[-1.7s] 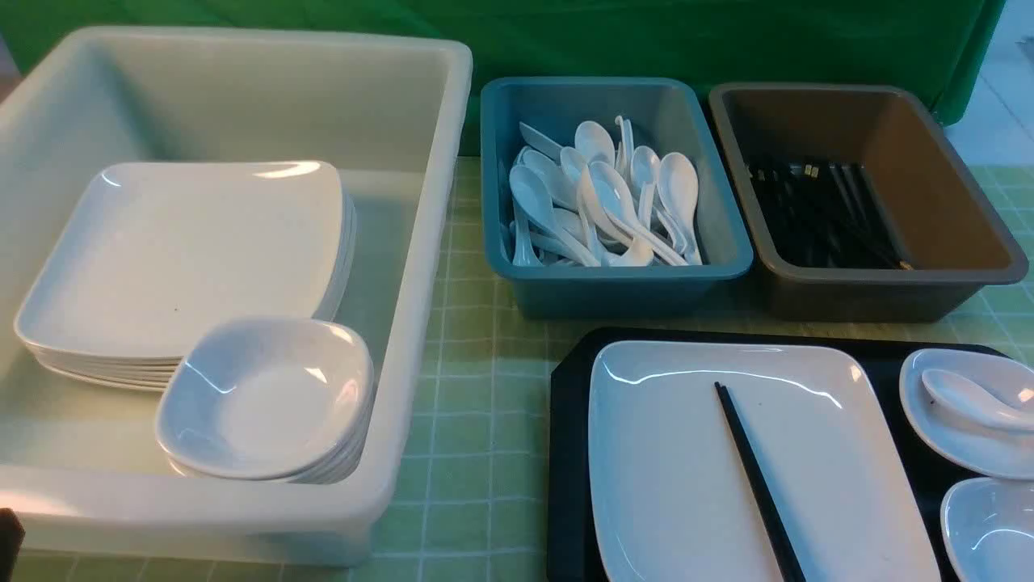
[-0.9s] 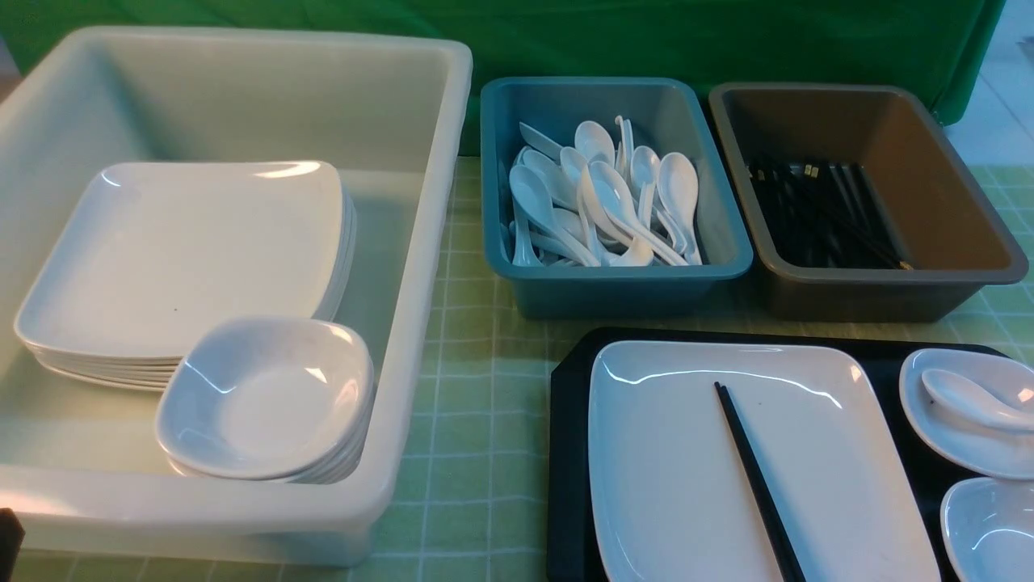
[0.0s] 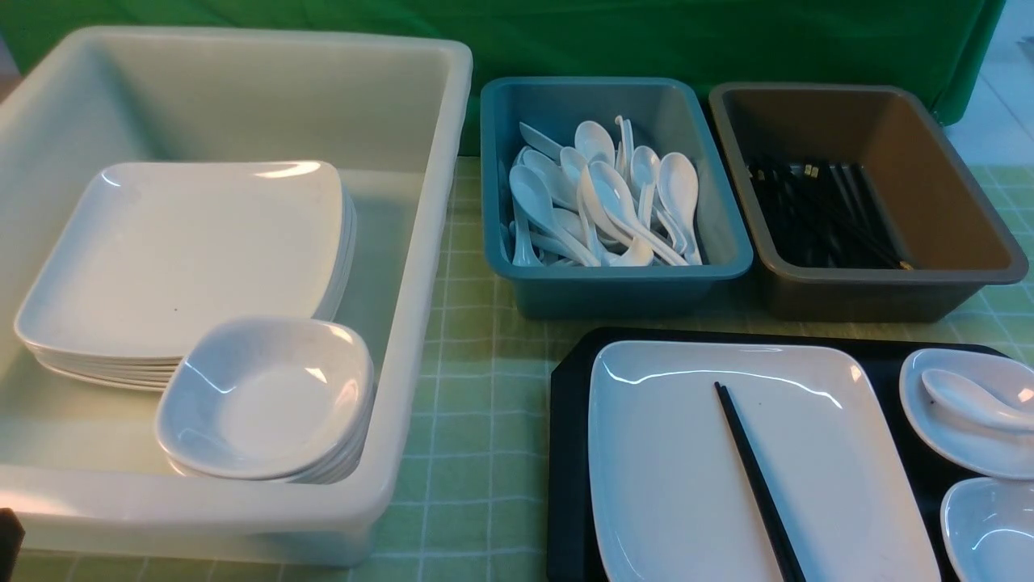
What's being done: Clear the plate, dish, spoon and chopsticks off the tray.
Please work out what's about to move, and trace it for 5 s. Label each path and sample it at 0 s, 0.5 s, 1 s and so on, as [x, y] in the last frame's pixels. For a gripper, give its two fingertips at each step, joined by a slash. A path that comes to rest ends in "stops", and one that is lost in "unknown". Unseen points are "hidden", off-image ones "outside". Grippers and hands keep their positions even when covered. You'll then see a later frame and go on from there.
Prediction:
white soup spoon: [979, 403] [979, 403] [979, 403] [979, 403] [979, 403] [979, 403] [979, 403] [978, 403] [977, 403] [984, 395] [1011, 345]
robot's right gripper: outside outside outside outside outside [1011, 430]/outside [995, 451]/[1018, 409] [1001, 448]/[1025, 407] [992, 429]/[1022, 391] [999, 433]/[1015, 411] outside

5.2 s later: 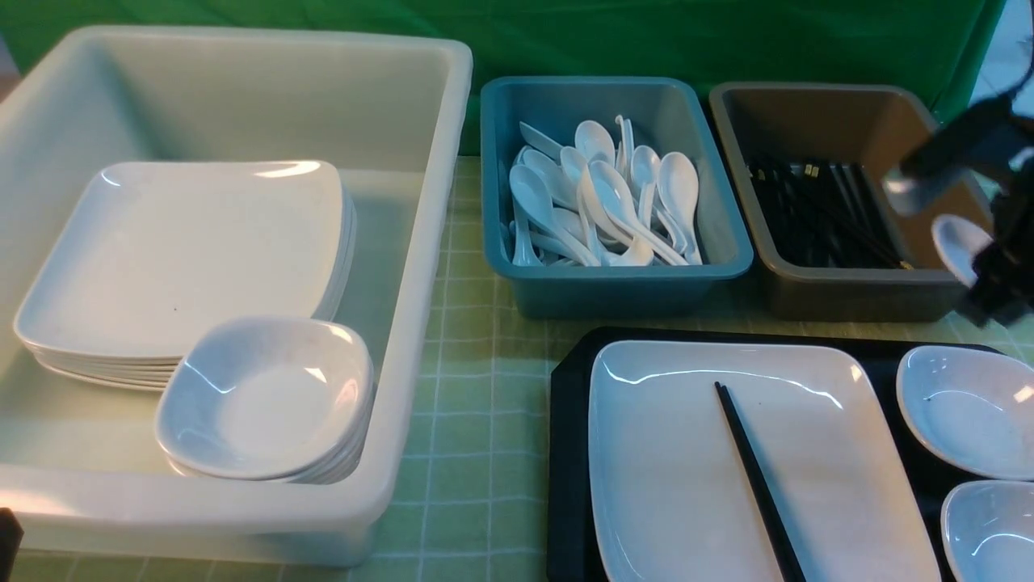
white soup spoon: [992, 267] [630, 116] [578, 192] [572, 200] stops
black chopsticks: [761, 491] [761, 491] [761, 491] [761, 491] [761, 491] [761, 491] [751, 497] [772, 393] [803, 261] [834, 129] [829, 202]
robot's right gripper: [997, 311]/[1022, 289] [606, 133]/[630, 123] [581, 125]/[631, 110] [781, 115]/[782, 115] [808, 508]/[855, 495] [763, 575]/[812, 560] outside/[797, 577] [845, 543]/[859, 537] [926, 176]/[942, 175] [819, 152]/[832, 151] [818, 166]/[858, 165]

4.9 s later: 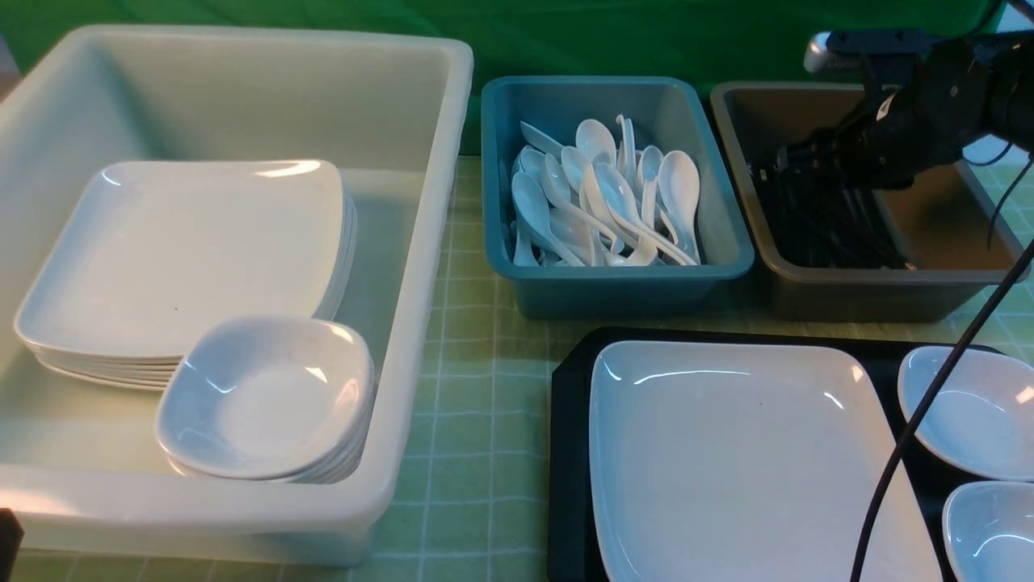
white square plate: [759, 477] [759, 477] [759, 477] [759, 477] [759, 477] [759, 477] [759, 477] [759, 477] [759, 474] [774, 464] [790, 452]
robot's left gripper: [0, 523]/[2, 522] outside/[2, 522] [0, 523]/[2, 522] [20, 491]/[20, 490] outside [329, 529]/[330, 528] outside outside outside/[674, 573] [642, 574]/[661, 561] [668, 514]/[672, 511]
robot's right gripper: [807, 180]/[843, 179] [991, 92]/[992, 92] outside outside outside outside stops

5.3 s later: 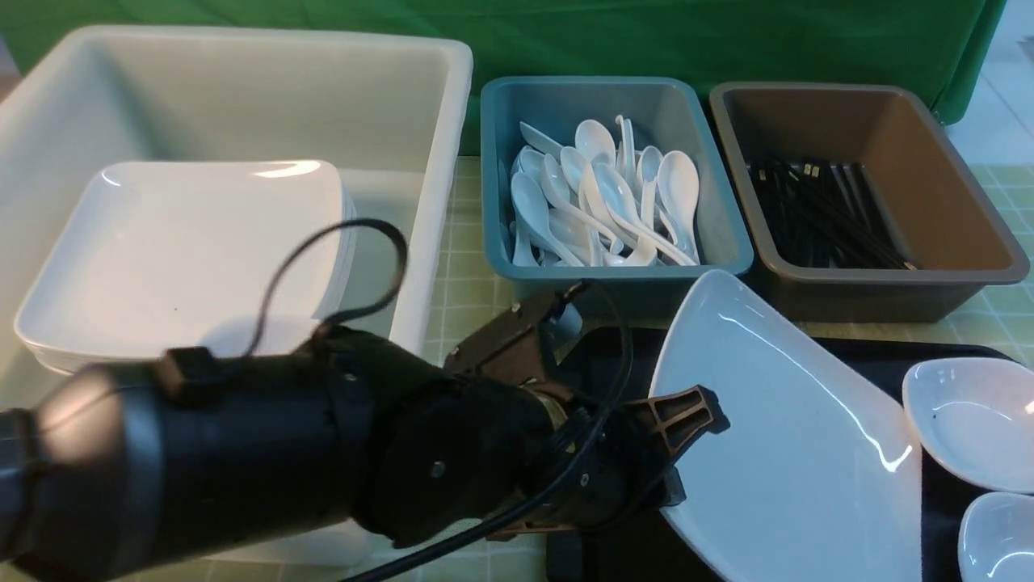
white square plate: [792, 446] [825, 323] [349, 126] [221, 156] [159, 198] [166, 229] [167, 246] [184, 251] stops
robot's left gripper: [665, 484]/[670, 481] [649, 361]/[655, 358] [147, 148]/[151, 143] outside [0, 266]/[2, 262] [6, 293]/[9, 289] outside/[19, 298] outside/[1, 258] [174, 256]/[174, 256] [649, 416]/[679, 415] [913, 539]/[978, 558]

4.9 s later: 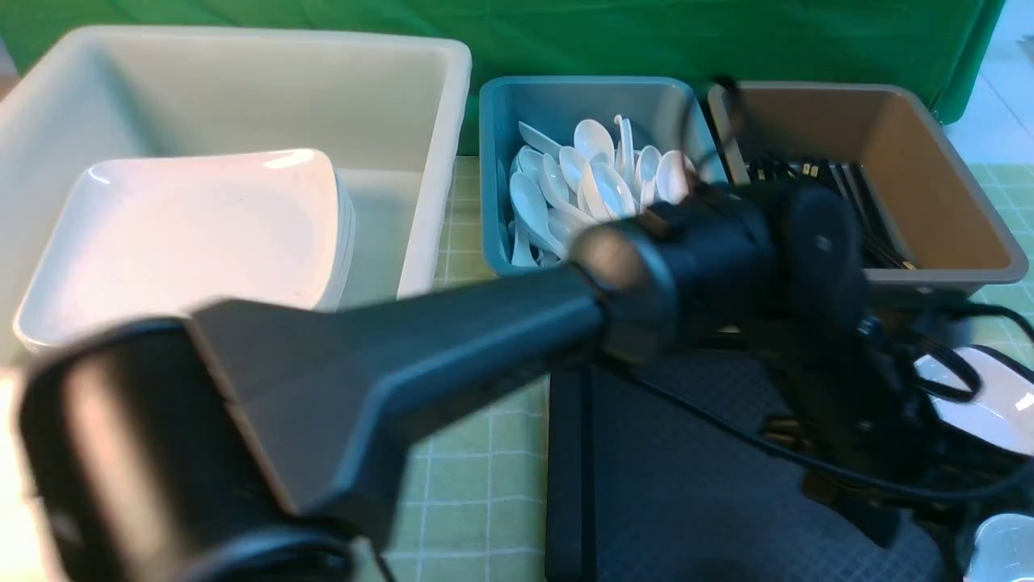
small white dish: [974, 419] [974, 419] [974, 419] [974, 419] [964, 400] [741, 329] [309, 285] [254, 362] [261, 391] stops
robot's left gripper: [899, 529]/[963, 547] [904, 349]/[912, 352] [497, 254]/[499, 254] [328, 229]/[330, 229] [323, 229]/[325, 229] [216, 212]/[218, 212] [12, 198]/[14, 197] stops
robot's right gripper: outside outside [997, 486]/outside [923, 479]/[963, 452] [938, 468]/[947, 460] [807, 311]/[811, 307] [309, 333]/[311, 327] [260, 407]/[261, 401] [247, 463]/[257, 401] [454, 271]/[462, 245] [987, 531]/[1002, 514]

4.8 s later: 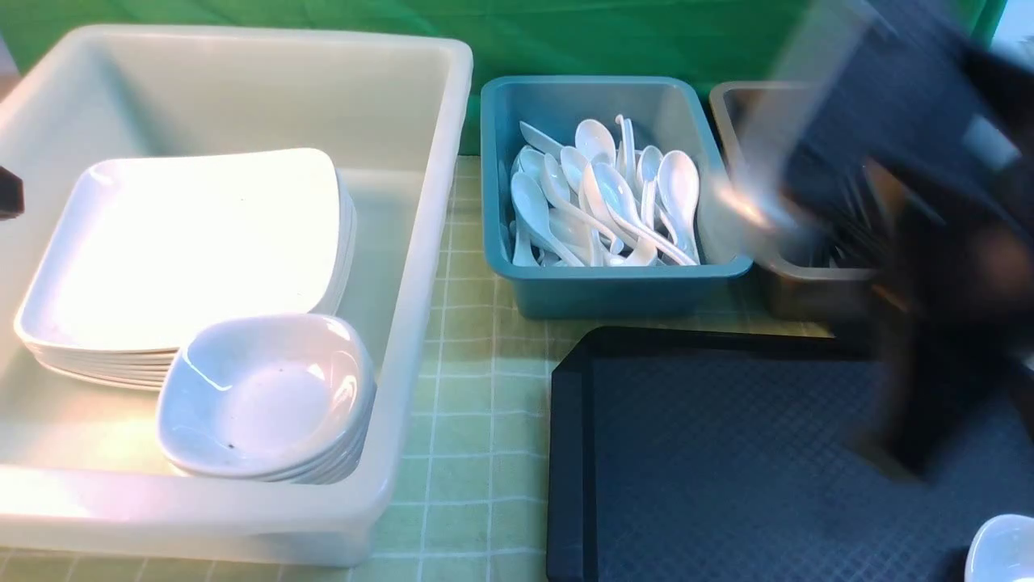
small white dish: [1028, 572] [1028, 572] [1028, 572] [1028, 572] [998, 425] [631, 272] [343, 284] [263, 364] [255, 385] stops
robot's right gripper: [845, 322]/[847, 319] outside outside outside [991, 491]/[995, 487] [658, 255]/[663, 250] [289, 332]/[293, 327] [256, 385]/[263, 373] [207, 404]/[243, 356] outside outside

